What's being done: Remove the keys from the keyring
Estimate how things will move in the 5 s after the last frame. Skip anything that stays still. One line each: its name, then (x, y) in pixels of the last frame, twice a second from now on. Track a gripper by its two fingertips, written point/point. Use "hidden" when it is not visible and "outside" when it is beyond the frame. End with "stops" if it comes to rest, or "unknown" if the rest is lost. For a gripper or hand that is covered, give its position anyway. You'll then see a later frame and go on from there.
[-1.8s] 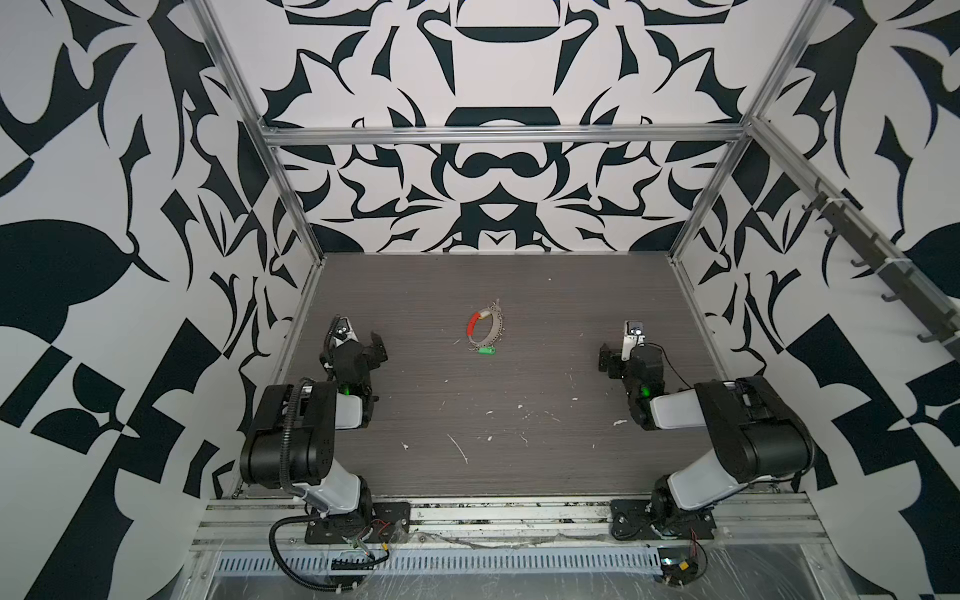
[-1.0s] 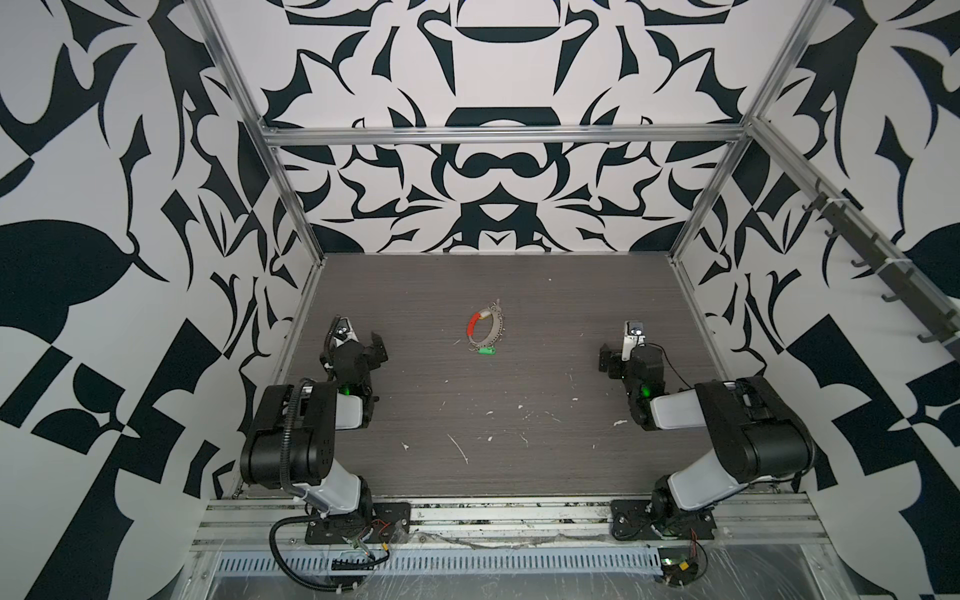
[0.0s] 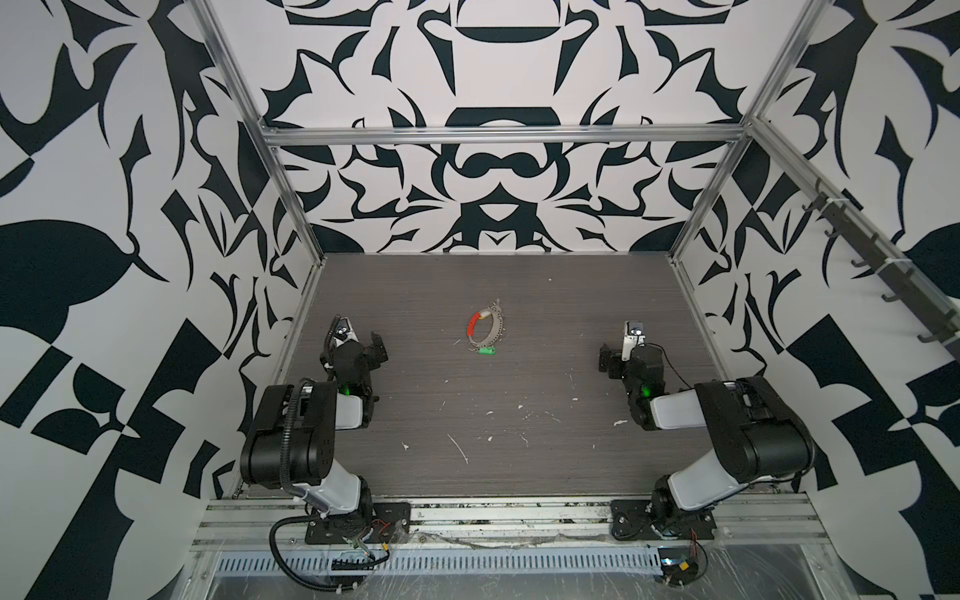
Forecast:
robot's left gripper: (335, 346)/(371, 335) (326, 335)/(364, 322) (309, 331)/(331, 301) (347, 326)/(360, 300) (440, 299)/(455, 290) (484, 295)/(497, 293) (485, 298)/(496, 297) (490, 303)/(497, 303) stops
robot's right gripper: (606, 345)/(643, 345) (603, 324)/(642, 324) (618, 321)/(644, 338) (577, 325)/(601, 336) (545, 347)/(564, 349) (536, 356)/(553, 357) stops

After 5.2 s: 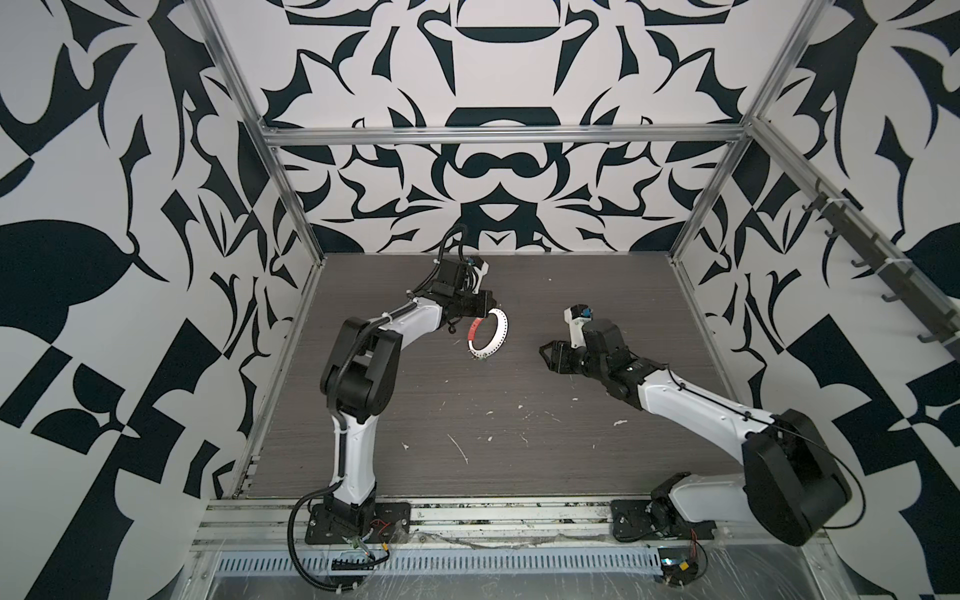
large metal keyring with red grip: (487, 331) (521, 339) (527, 355) (514, 378) (504, 371) (493, 355) (492, 365) (504, 373) (505, 382) (491, 400) (495, 393)
key with green tag: (486, 354) (533, 354) (535, 366) (510, 407) (489, 421) (506, 364) (494, 375) (516, 387) (502, 396) (470, 439) (484, 425)
key with yellow tag: hidden (511, 337) (521, 352) (513, 368) (507, 360) (493, 354) (494, 360) (502, 371) (500, 374) (496, 386) (494, 388)
robot's left gripper: (497, 304)/(497, 304) (511, 320)/(511, 320) (515, 340)/(515, 340) (511, 353)/(511, 353) (503, 348)/(503, 348) (489, 341)/(489, 341) (485, 344)/(485, 344) (496, 354)/(496, 354) (498, 358)/(498, 358) (496, 370)/(496, 370) (495, 370)/(495, 370)
robot's right gripper: (540, 350)/(557, 350) (541, 350)/(554, 347) (547, 353)/(554, 346) (533, 360)/(537, 351) (529, 354)/(534, 346) (529, 333)/(537, 327) (514, 341)/(523, 333) (519, 352)/(525, 338) (513, 364)/(516, 352) (507, 370)/(507, 359) (503, 372)/(503, 366)

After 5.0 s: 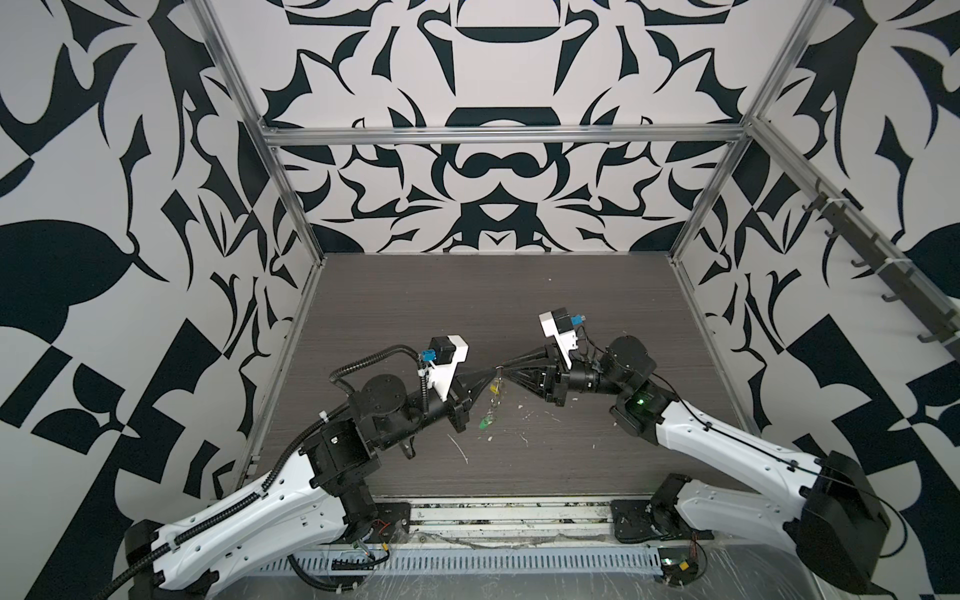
large metal keyring with red grip: (495, 393) (501, 388) (513, 408) (515, 415) (516, 418) (514, 406) (510, 385) (507, 364) (502, 374) (504, 379) (509, 385)
key with green tag: (485, 424) (497, 400) (513, 442) (509, 451) (510, 440) (509, 418) (506, 396) (502, 375) (494, 406) (491, 415) (500, 415)
key with yellow tag: (494, 388) (499, 388) (518, 397) (516, 407) (516, 415) (515, 406) (514, 387) (513, 369) (499, 371) (502, 372) (508, 376)
robot's left gripper: (495, 370)/(495, 370) (493, 368)/(498, 374) (496, 371)/(509, 388) (509, 385)/(516, 398) (512, 388)/(516, 395) (516, 387)/(516, 387) (508, 362)/(508, 362) (503, 351)/(503, 351) (501, 350)/(501, 350) (501, 351)/(501, 351) (497, 349)/(505, 357)
robot's right gripper: (503, 372)/(503, 367) (507, 374)/(507, 374) (517, 380)/(517, 380) (520, 391)/(520, 391) (520, 394)/(520, 394) (518, 389)/(519, 385) (522, 364)/(525, 353) (519, 351)/(523, 341) (508, 357)/(510, 348) stops

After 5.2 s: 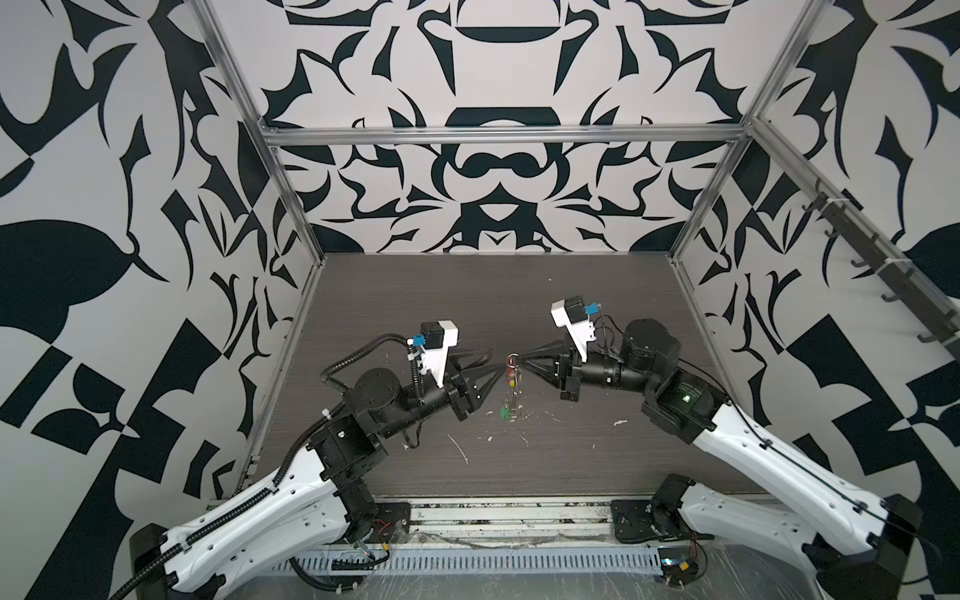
large metal keyring with red grip: (513, 388) (518, 391) (516, 396) (514, 402) (507, 396) (501, 382) (505, 368) (504, 367) (505, 371) (510, 379) (514, 389)
key with green tag: (507, 412) (516, 400) (513, 411) (511, 420) (501, 423) (491, 414) (500, 395) (496, 386) (496, 392) (509, 399) (518, 409)
robot's left gripper: (492, 351)/(504, 364) (502, 353)/(509, 361) (510, 366)/(514, 371) (513, 369)/(515, 371) (513, 363)/(513, 363) (498, 348)/(498, 348) (500, 341)/(500, 341) (500, 341)/(500, 341) (500, 342)/(500, 342) (497, 340)/(502, 348) (500, 351)/(506, 362)
robot's right gripper: (517, 359)/(517, 359) (521, 373)/(521, 373) (519, 372)/(519, 372) (517, 372)/(517, 372) (517, 369)/(520, 362) (523, 352)/(527, 342) (516, 343)/(518, 333) (507, 350)/(507, 342) (507, 347)/(507, 342) (509, 347)/(509, 347) (519, 367)/(519, 367)

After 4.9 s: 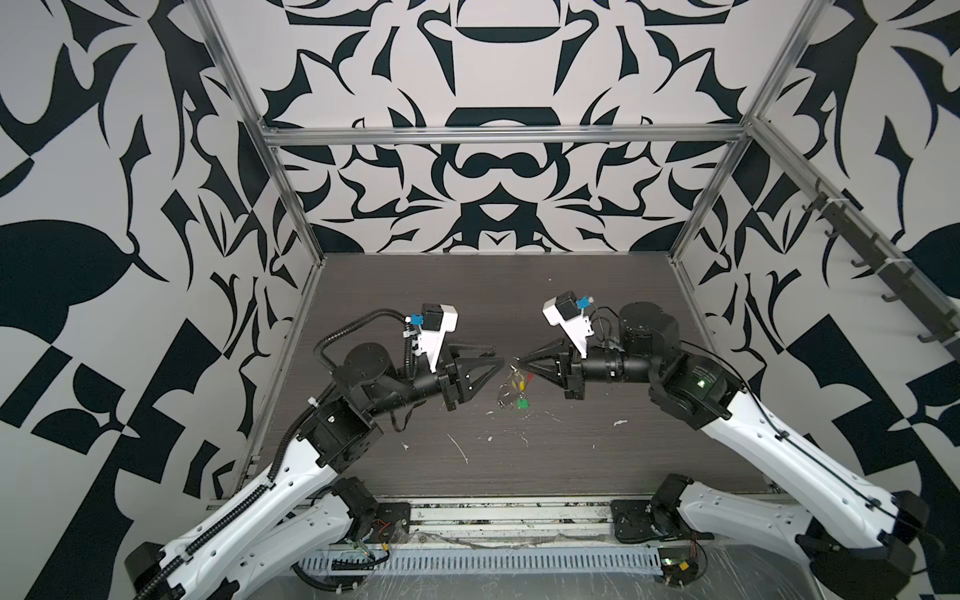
large metal keyring with red grip: (514, 385) (514, 405) (518, 406) (517, 405) (516, 403) (509, 382) (502, 366) (499, 361) stops
key with green tag: (522, 403) (504, 432) (513, 423) (511, 426) (510, 429) (505, 411) (494, 394) (486, 386) (494, 386) stops
key with yellow tag: (519, 381) (513, 402) (519, 400) (516, 397) (513, 394) (505, 375) (499, 361) stops
robot's left gripper: (495, 349)/(502, 360) (509, 373)/(515, 381) (513, 383)/(516, 387) (514, 386)/(516, 388) (513, 380)/(513, 380) (496, 357)/(496, 357) (495, 340)/(495, 340) stops
robot's right gripper: (519, 362)/(519, 362) (521, 384)/(521, 384) (522, 387)/(522, 387) (522, 387)/(522, 387) (519, 384)/(519, 377) (524, 353)/(528, 342) (513, 332)/(516, 322) (509, 335)/(510, 326) (536, 323)/(540, 315) (535, 328)/(541, 321) (522, 336)/(529, 328)

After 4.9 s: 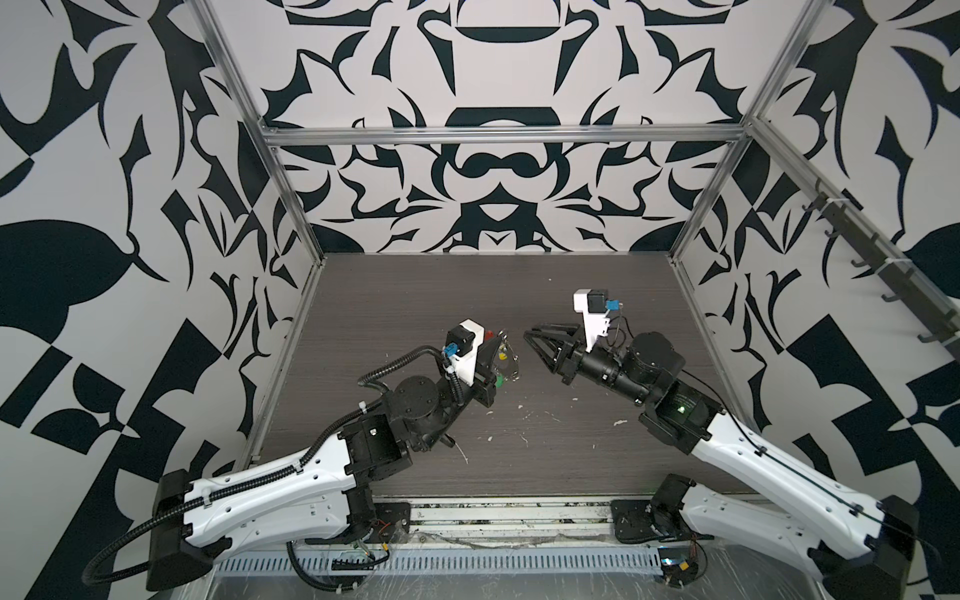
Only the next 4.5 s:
large metal keyring with red grip: (502, 355) (495, 357) (502, 375) (504, 373) (504, 377) (505, 381) (511, 393) (518, 397) (515, 397) (508, 410)
key with green tag: (498, 381) (486, 381) (495, 400) (502, 392) (500, 403) (499, 414) (506, 424) (515, 417) (511, 413) (502, 436)
key with yellow tag: (502, 355) (498, 361) (501, 364) (505, 370) (504, 373) (504, 376) (515, 385) (519, 394) (517, 399) (514, 406)
robot's left gripper: (499, 337)/(499, 337) (499, 343)/(499, 343) (498, 351)/(498, 351) (501, 355)/(501, 355) (501, 356)/(501, 356) (488, 349)/(501, 362) (503, 366)/(510, 376) (512, 377)/(515, 383) (512, 378)/(516, 387) (503, 366)/(510, 380)
robot's right gripper: (526, 333)/(533, 327) (513, 344)/(519, 334) (512, 360)/(515, 348) (509, 356)/(511, 345) (508, 355)/(508, 355) (511, 358)/(511, 358) (518, 370)/(518, 370) (520, 380)/(520, 380) (519, 382)/(519, 382) (515, 388)/(515, 388)

